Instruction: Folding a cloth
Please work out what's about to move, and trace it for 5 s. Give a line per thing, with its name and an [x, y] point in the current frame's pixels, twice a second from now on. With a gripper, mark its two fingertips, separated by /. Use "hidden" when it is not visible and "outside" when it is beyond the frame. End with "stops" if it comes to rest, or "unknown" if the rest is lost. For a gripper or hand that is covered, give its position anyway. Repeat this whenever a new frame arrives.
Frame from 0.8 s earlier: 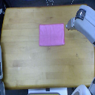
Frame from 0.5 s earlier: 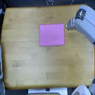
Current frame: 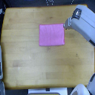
pink cloth: [52, 35] [52, 35] [52, 35] [52, 35] [52, 35] [52, 35] [53, 34] [53, 34] [53, 34] [51, 34] [49, 34]
robot gripper: [66, 29]/[75, 30] [63, 30]/[72, 30] [60, 30]/[69, 31] [59, 31]/[67, 31] [60, 32]/[67, 33] [61, 33]/[66, 33] [62, 33]/[65, 33] [63, 33]/[64, 33] [62, 32]/[63, 32] [59, 30]/[60, 30] [53, 29]/[54, 30]

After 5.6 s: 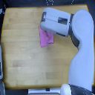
pink cloth: [46, 34] [45, 34] [45, 34] [45, 34] stops
robot gripper: [45, 29]/[46, 29] [42, 30]/[43, 30] [41, 30]/[42, 30] [41, 30]/[42, 30] [40, 31]/[41, 31] [37, 34]/[43, 35] [39, 25]/[47, 26] [42, 16]/[50, 17] [45, 7]/[54, 8] [54, 3]/[65, 4] [63, 3]/[74, 4]

